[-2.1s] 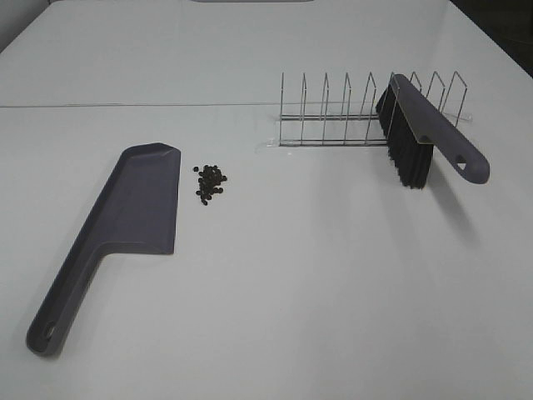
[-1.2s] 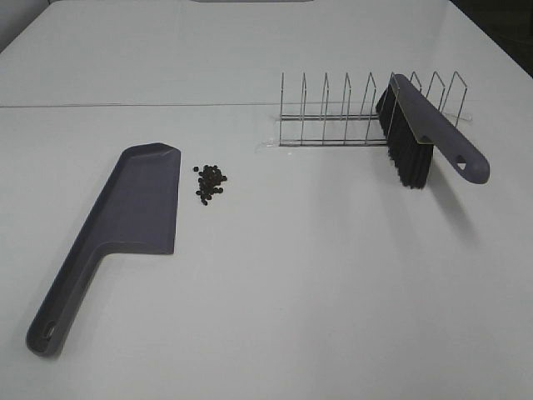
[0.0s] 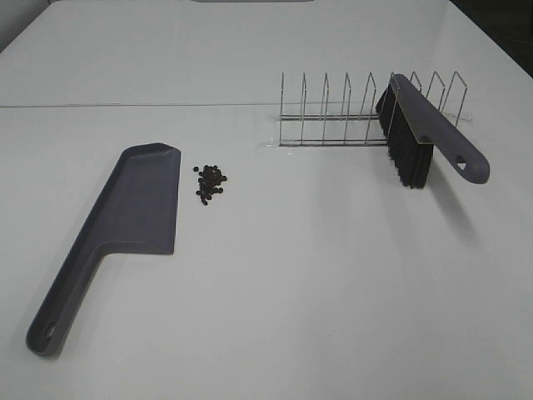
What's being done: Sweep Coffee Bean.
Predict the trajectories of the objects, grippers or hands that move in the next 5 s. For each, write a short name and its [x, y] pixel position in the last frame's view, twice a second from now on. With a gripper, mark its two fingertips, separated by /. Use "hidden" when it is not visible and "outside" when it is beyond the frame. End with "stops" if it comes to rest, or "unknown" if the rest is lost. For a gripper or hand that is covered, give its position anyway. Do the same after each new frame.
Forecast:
left gripper: outside outside outside outside outside outside [5, 239]/[66, 236] [20, 266]/[83, 268] [38, 279]/[93, 282] [48, 290]/[92, 293] [56, 283]/[86, 287]

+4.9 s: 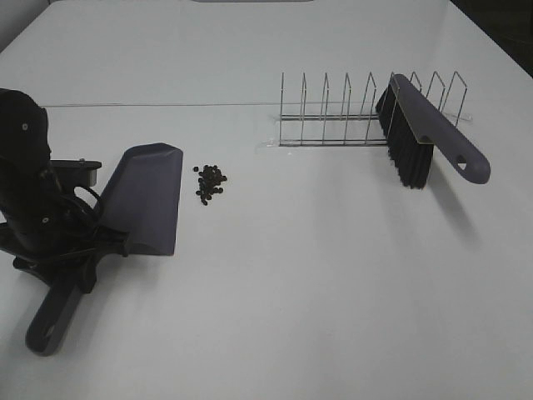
dark grey dustpan: [116, 230] [112, 183] [110, 173] [110, 174] [111, 174] [112, 174] [113, 180] [117, 188] stops
grey hand brush with black bristles: [425, 133] [425, 133] [425, 133] [425, 133] [425, 133] [425, 133] [425, 133] [425, 133] [427, 133] [433, 91] [456, 20]
left gripper: [57, 288]/[87, 292] [52, 245]/[85, 248] [51, 234]/[84, 238] [51, 233]/[84, 236] [51, 231]/[85, 234] [52, 229]/[86, 232] [52, 227]/[86, 232] [53, 221]/[87, 227] stops
right gripper: outside outside outside outside outside [422, 39]/[454, 39] [410, 86]/[444, 84] [403, 116]/[435, 112] [406, 124]/[430, 117] [412, 84]/[436, 74] [436, 8]/[461, 0]

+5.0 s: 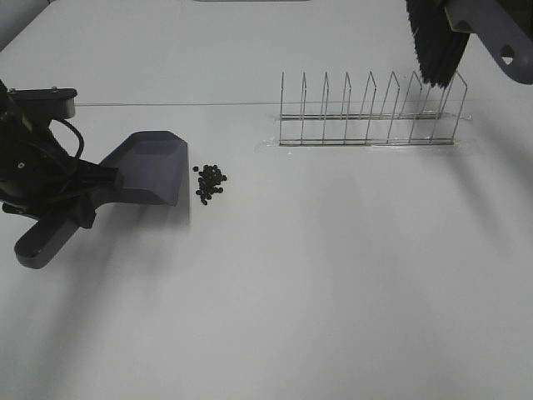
dark grey dustpan: [117, 188] [121, 215] [122, 232] stops
grey hand brush with black bristles: [456, 20] [429, 126] [371, 162] [339, 181] [262, 189] [204, 160] [242, 91] [307, 45] [280, 133] [227, 185] [188, 192]
dark coffee beans: [209, 182] [209, 182] [209, 182] [208, 183] [201, 188] [142, 217] [129, 223] [129, 223] [129, 223] [126, 223] [122, 222]
left gripper: [53, 221]/[87, 228] [60, 266]/[93, 270] [65, 292]/[96, 296] stops
right gripper: [436, 8]/[461, 0] [393, 119]/[424, 104] [336, 157]/[361, 146] [304, 182]/[325, 169] [227, 191]/[245, 178] [173, 159]/[197, 145] [211, 85]/[235, 72] [276, 34]/[301, 21] [251, 127]/[276, 114] [200, 180]/[226, 166] [161, 183]/[188, 170]

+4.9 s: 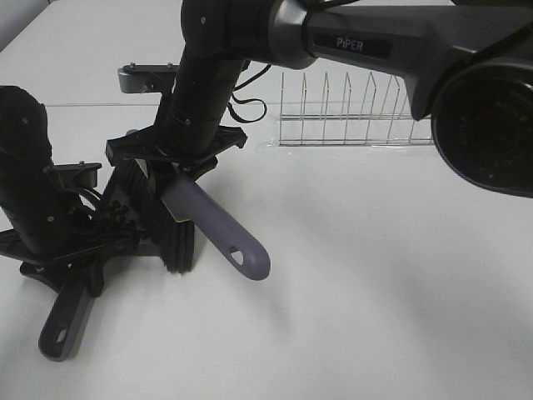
grey hand brush with black bristles: [183, 207] [206, 151] [321, 82] [431, 75] [454, 133] [457, 158] [449, 152] [445, 142] [454, 133] [461, 130] [453, 144]
right gripper: [157, 198]/[185, 185] [178, 140]/[204, 128] [281, 73]/[309, 60] [395, 71]/[425, 57] [425, 128]/[453, 114] [429, 152]/[456, 139] [422, 145]/[448, 133] [419, 133]/[445, 124] [429, 125]/[456, 115] [437, 125]/[465, 112] [428, 140]/[454, 128]

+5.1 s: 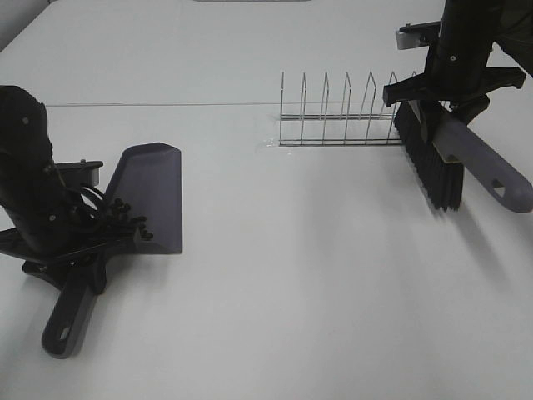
dark grey dustpan: [124, 230] [124, 230] [124, 230] [124, 230] [124, 230] [147, 225] [178, 219] [207, 214] [207, 217] [207, 221] [207, 223]
grey hand brush with black bristles: [451, 146] [445, 144] [435, 139] [425, 134] [415, 128] stops
dark coffee beans: [125, 221] [125, 221] [125, 221] [125, 221] [125, 221] [147, 217] [176, 212] [204, 207] [205, 211] [206, 215] [207, 218]
left gripper: [67, 290]/[98, 294] [67, 290]/[98, 294] [67, 290]/[98, 294] [67, 290]/[98, 294] [67, 290]/[98, 294] [92, 285]/[123, 289] [125, 279]/[156, 282] [152, 270]/[182, 273] [96, 234]/[119, 237] [41, 197]/[56, 200] [0, 160]/[0, 160]
right gripper: [426, 143]/[452, 130] [421, 139]/[447, 128] [414, 132]/[444, 123] [407, 124]/[442, 117] [401, 116]/[440, 111] [404, 105]/[449, 100] [409, 90]/[458, 84] [416, 76]/[468, 70] [443, 75]/[492, 69] [469, 73]/[516, 69] [502, 89]/[531, 86]

